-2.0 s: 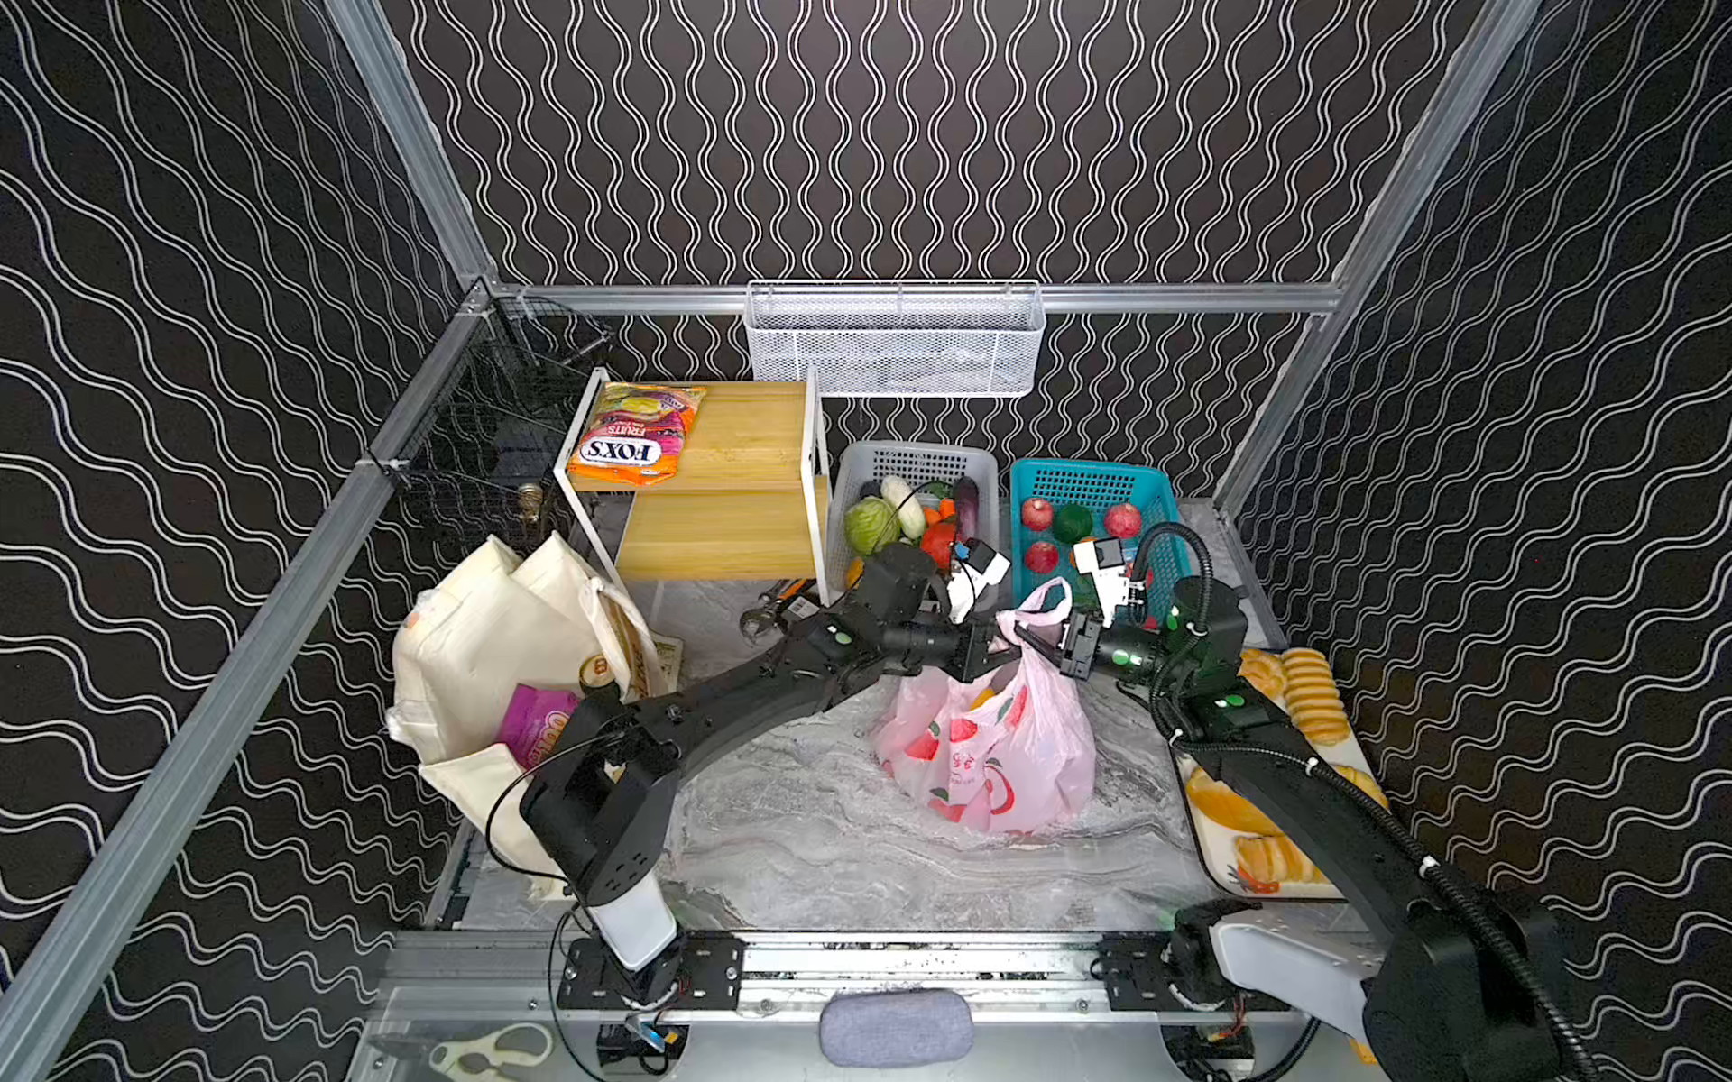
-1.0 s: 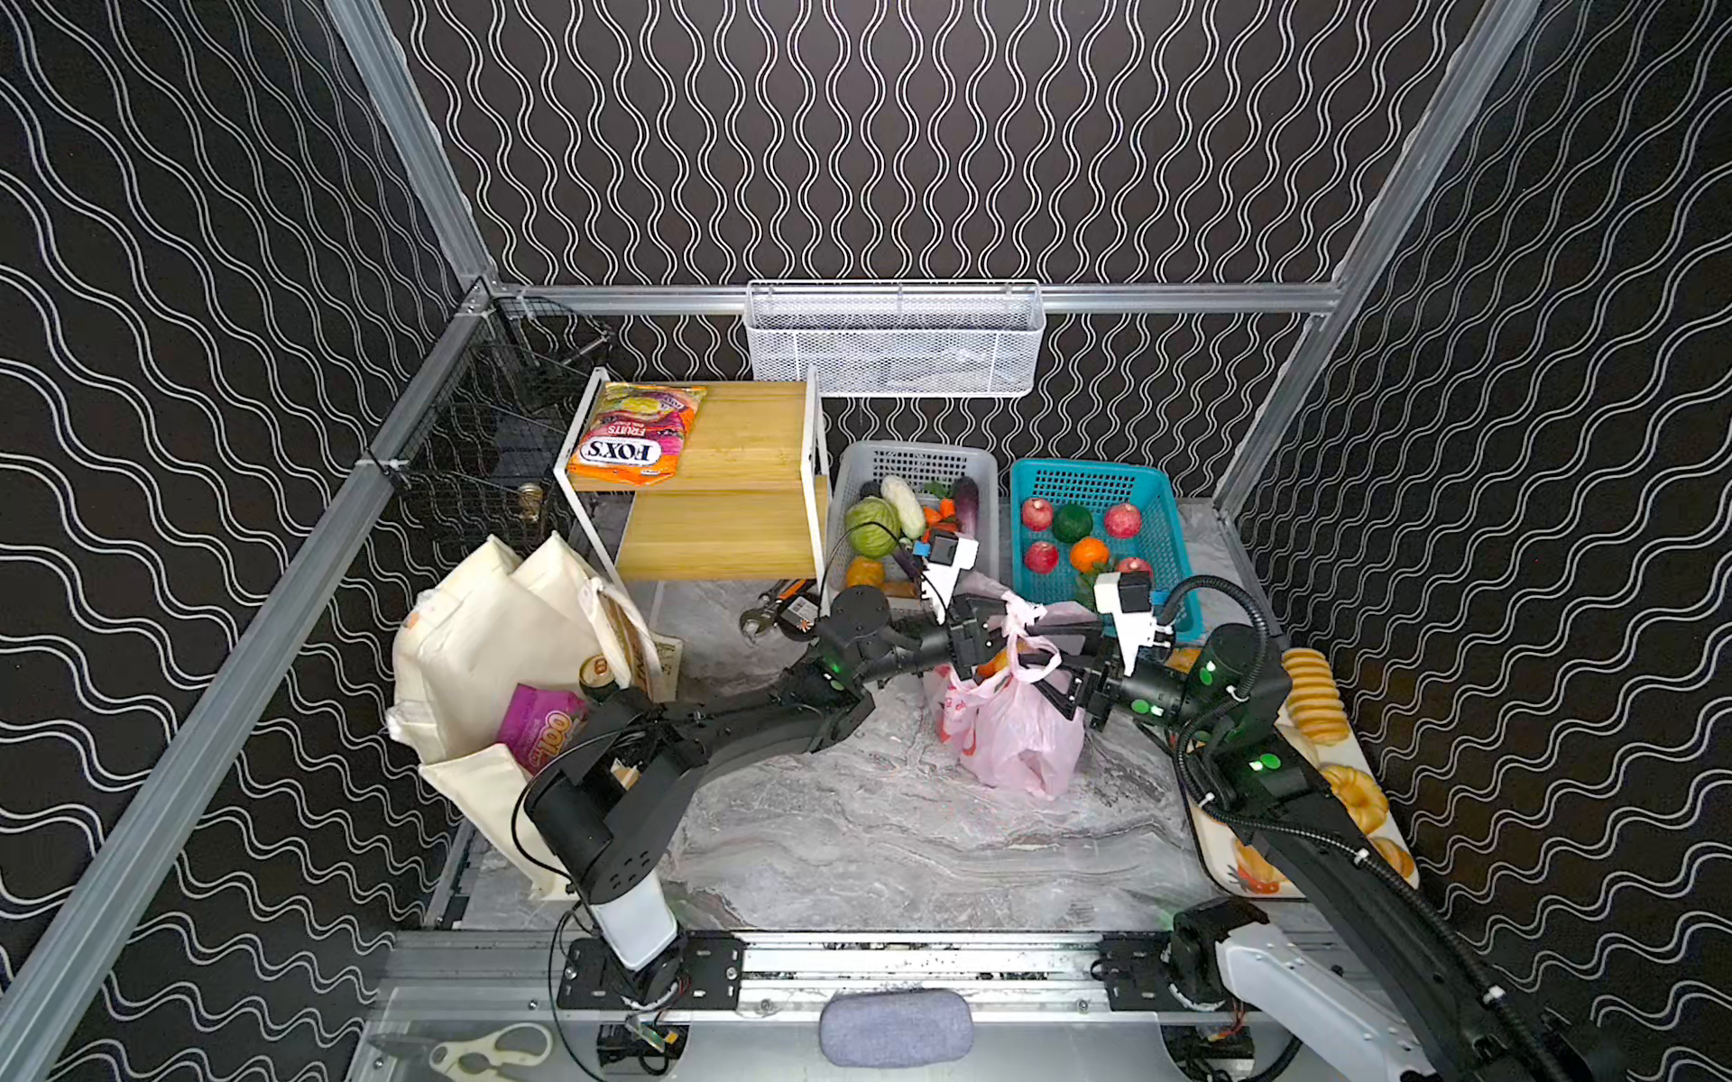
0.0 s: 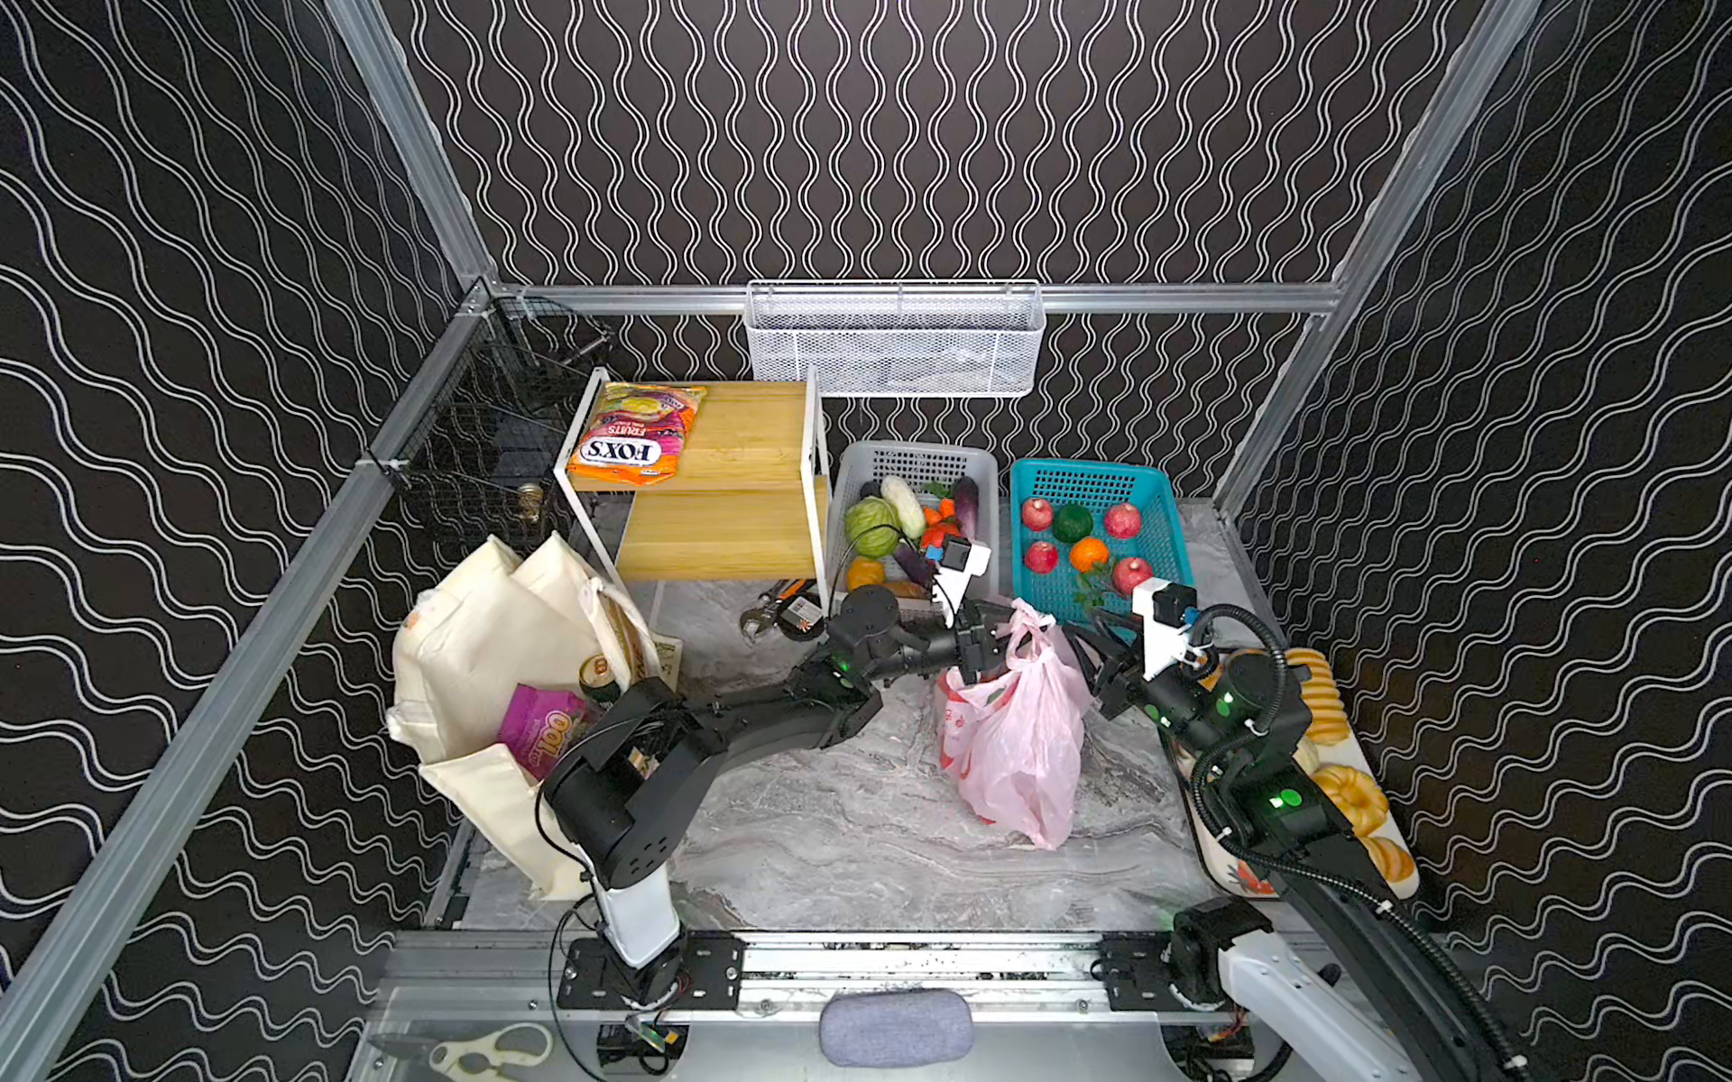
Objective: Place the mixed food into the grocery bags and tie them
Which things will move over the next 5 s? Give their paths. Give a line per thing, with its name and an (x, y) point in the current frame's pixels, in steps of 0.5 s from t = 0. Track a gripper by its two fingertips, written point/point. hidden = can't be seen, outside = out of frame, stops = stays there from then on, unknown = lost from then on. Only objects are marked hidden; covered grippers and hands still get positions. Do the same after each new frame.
robot's left gripper: (1044, 624)/(1044, 624) (1045, 631)/(1045, 631) (1047, 629)/(1047, 629) (1050, 629)/(1050, 629) (1052, 629)/(1052, 629) (1050, 629)/(1050, 629) (1053, 638)/(1053, 638) (1053, 636)/(1053, 636) (1052, 638)/(1053, 640) (1009, 634)/(1025, 657) (1033, 652)/(1054, 703)
robot's right gripper: (1065, 625)/(1087, 612) (1052, 643)/(1065, 629) (1053, 639)/(1066, 624) (1053, 634)/(1061, 626) (1049, 634)/(1058, 624) (1055, 628)/(1055, 627) (1060, 632)/(1060, 631) (1053, 632)/(1061, 624) (1057, 632)/(1058, 631) (1082, 623)/(1083, 622) (1077, 623)/(1079, 622)

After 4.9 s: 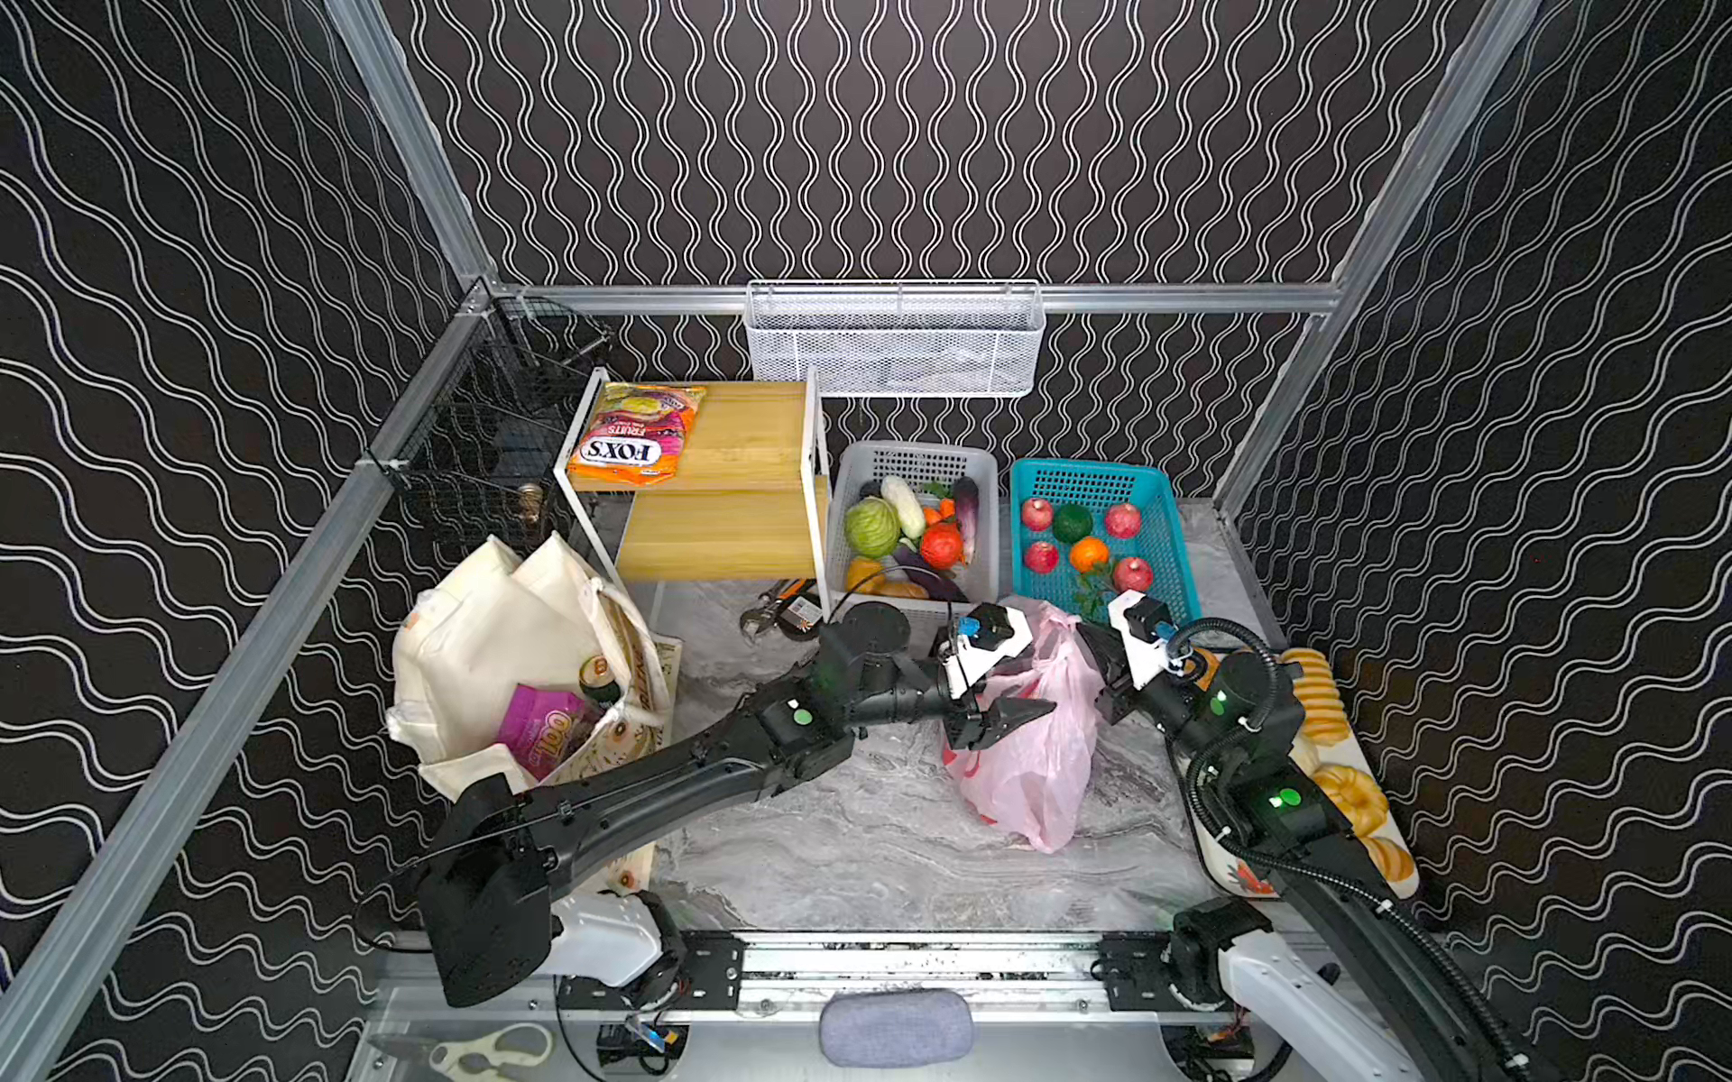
robot's left gripper: (1032, 653)/(1051, 703) (1045, 637)/(1046, 639) (967, 633)/(967, 633) (892, 669)/(892, 669) (910, 649)/(943, 663) (915, 595)/(970, 623) (992, 606)/(1047, 625) (1002, 635)/(1038, 643) (1025, 651)/(1031, 653) (1019, 651)/(1020, 651) (1013, 646)/(1014, 646)
robot's right gripper: (1078, 623)/(1079, 622) (1082, 620)/(1082, 620) (1105, 612)/(1105, 612) (1122, 586)/(1122, 586) (1062, 621)/(1065, 620) (1054, 638)/(1059, 637) (1052, 645)/(1056, 644) (1045, 647)/(1050, 645) (1045, 648)/(1049, 647) (1058, 667)/(1063, 667) (1022, 699)/(1029, 695)

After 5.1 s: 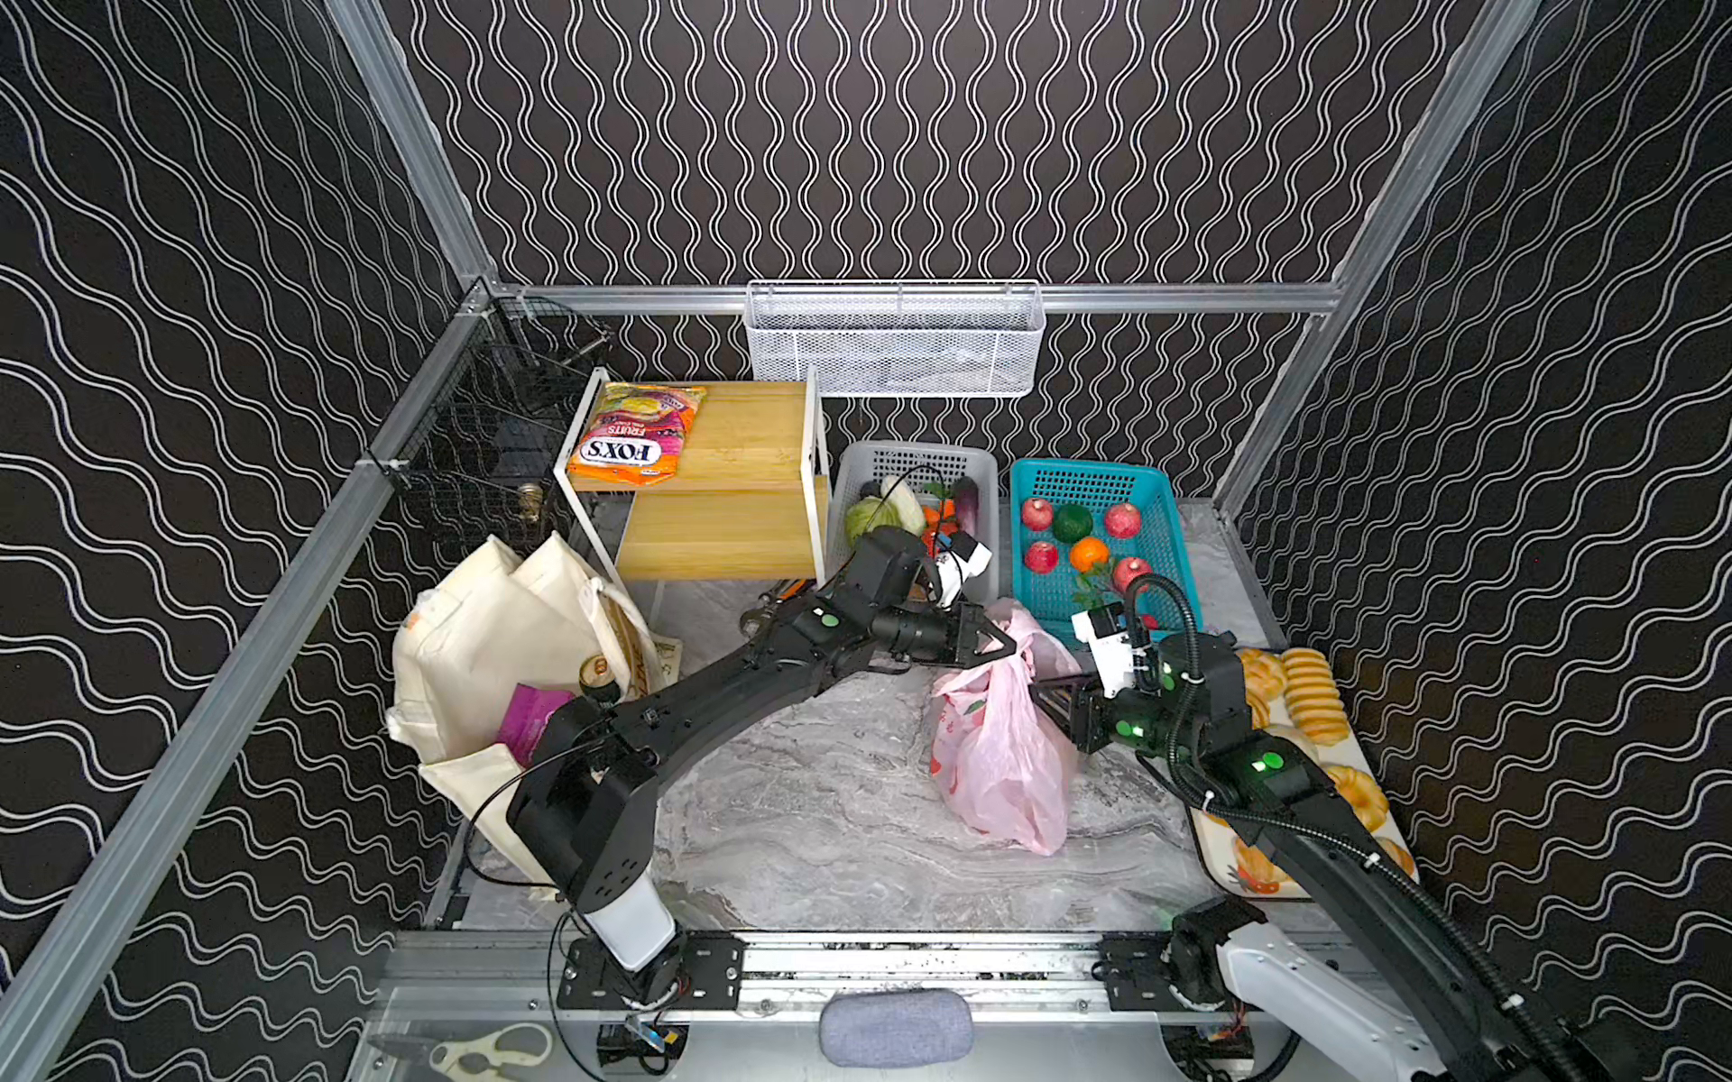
pink plastic bag: (1007, 733) (1004, 733) (1004, 733) (1004, 733) (1005, 732) (1010, 727) (1012, 721) (1010, 717) (1006, 711) (997, 705) (988, 698)
robot's left gripper: (1013, 647)/(1013, 647) (1004, 640)/(1005, 640) (1008, 638)/(1008, 638) (1009, 640)/(1009, 640) (1006, 638)/(1007, 638) (972, 635)/(1000, 638) (945, 651)/(975, 672) (946, 658)/(946, 659) (899, 638)/(900, 638) (885, 653)/(904, 664) (887, 658)/(916, 672)
robot's right gripper: (1028, 690)/(1039, 685) (1030, 665)/(1040, 668) (1017, 649)/(1023, 662) (1011, 646)/(1017, 660) (1022, 646)/(1023, 647) (1052, 634)/(1053, 634) (1051, 626)/(1051, 626) (1053, 623)/(1054, 623) (1094, 619)/(1094, 619) stops

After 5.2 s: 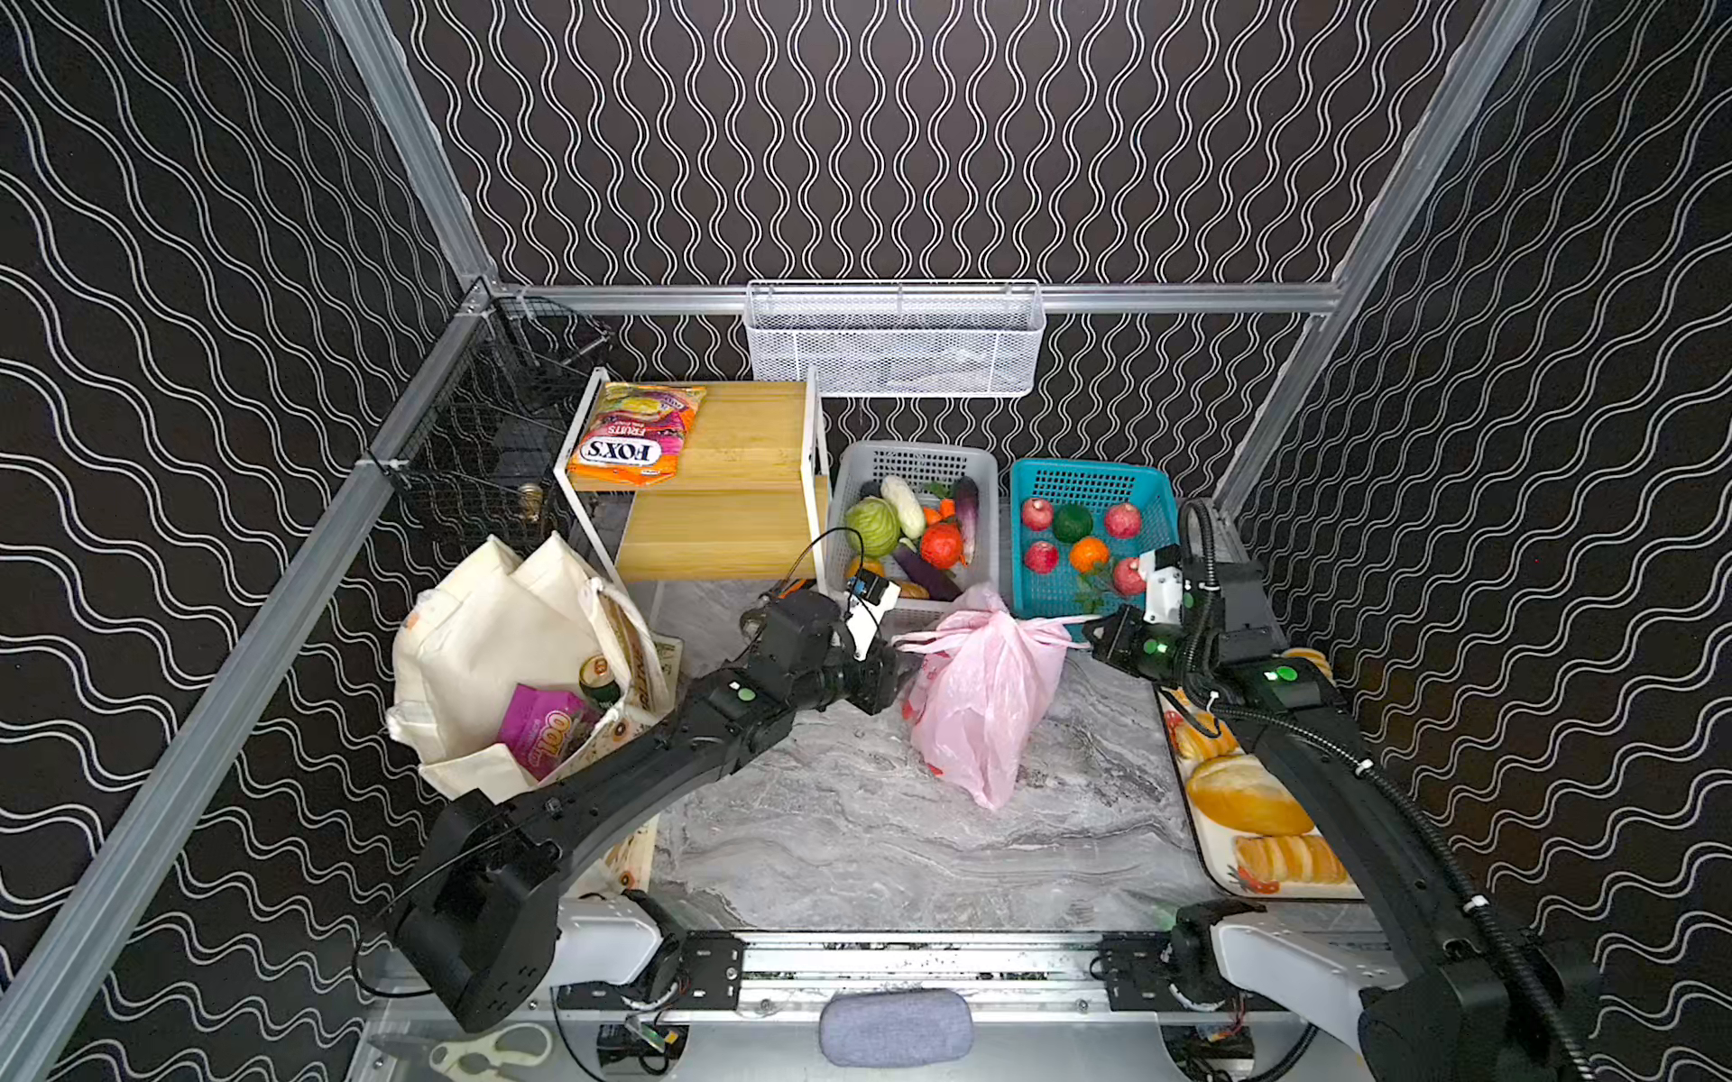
pink plastic bag: (985, 695) (985, 697) (985, 698) (983, 695) (967, 701) (948, 714) (944, 722) stops
robot's left gripper: (895, 650)/(919, 662) (883, 621)/(923, 632) (895, 642)/(914, 635) (906, 639)/(907, 639) (818, 683)/(818, 683) (785, 687)/(786, 687) (775, 687)/(801, 685) (822, 611)/(861, 618) (932, 650)/(974, 681) (943, 669)/(984, 702) (950, 696)/(950, 696)
robot's right gripper: (1085, 627)/(1085, 627) (1083, 630)/(1083, 630) (1080, 632)/(1080, 632) (1079, 630)/(1079, 630) (1100, 677)/(1100, 678) (1112, 653)/(1113, 653) (1100, 644)/(1120, 651) (1134, 611)/(1182, 625) (1115, 616)/(1158, 630) (1100, 617)/(1140, 630) (1098, 617)/(1137, 631)

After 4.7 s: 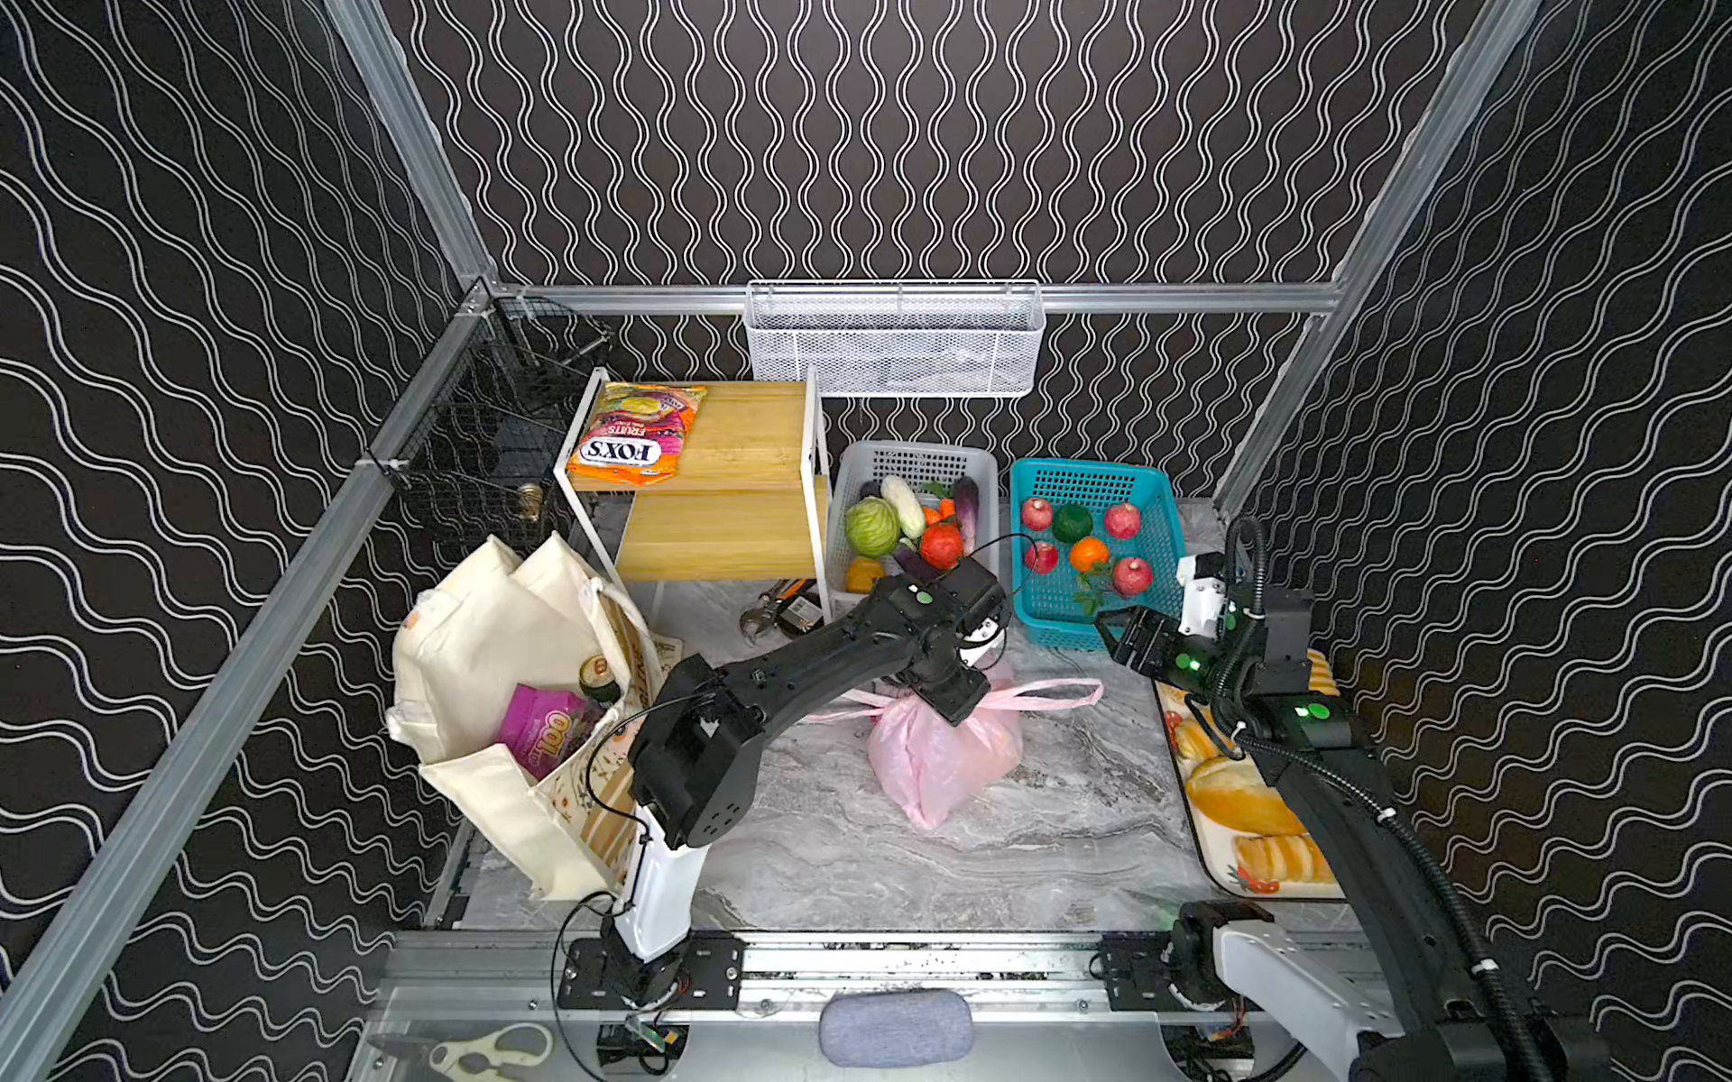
pink plastic bag: (942, 738) (931, 722) (817, 582) (682, 555) (567, 545) (536, 603) (517, 651) (545, 663) (559, 676) stops
robot's left gripper: (939, 689)/(969, 714) (936, 675)/(937, 677) (797, 558)/(800, 560) (547, 501)/(551, 502) (507, 510)/(511, 510) (424, 584)/(427, 583) (523, 642)/(526, 642) (574, 678)/(576, 677) (533, 659)/(556, 647) (551, 687)/(563, 680) (495, 622)/(524, 607)
robot's right gripper: (1097, 618)/(1137, 632) (1102, 615)/(1142, 628) (1108, 603)/(1146, 614) (1103, 582)/(1139, 591) (1099, 581)/(1134, 590) (1090, 578)/(1126, 585) (1086, 571)/(1121, 579) (1087, 573)/(1123, 579) (1086, 578)/(1122, 585) stops

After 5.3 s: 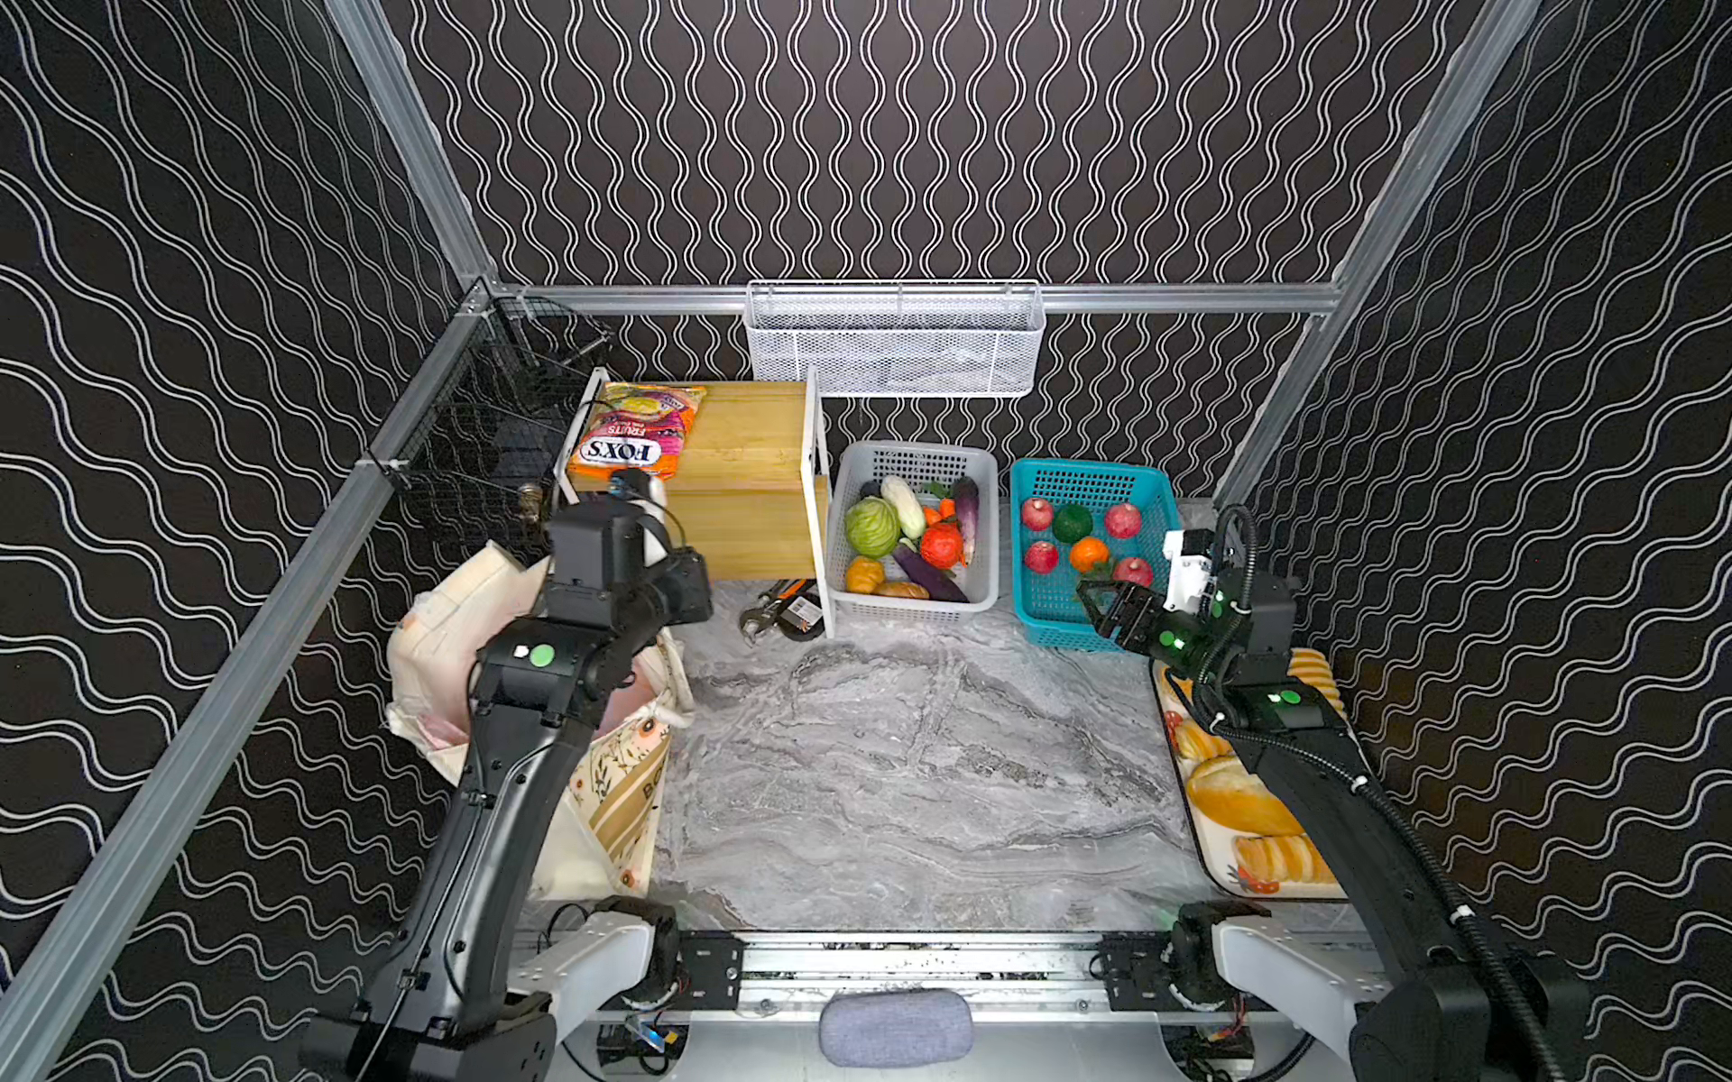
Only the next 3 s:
pink plastic bag: (555, 679) (544, 680) (531, 682) stops
robot's left gripper: (678, 566)/(703, 563) (827, 697)/(847, 703) (686, 695)/(714, 688) (682, 676)/(714, 672) (718, 650)/(756, 659) (701, 660)/(744, 668) (679, 643)/(741, 649)
robot's right gripper: (1080, 587)/(1115, 597) (1095, 591)/(1135, 606) (1123, 627)/(1175, 643) (1129, 631)/(1184, 641) (1117, 614)/(1172, 618) (1115, 641)/(1169, 643) (1115, 671)/(1170, 671)

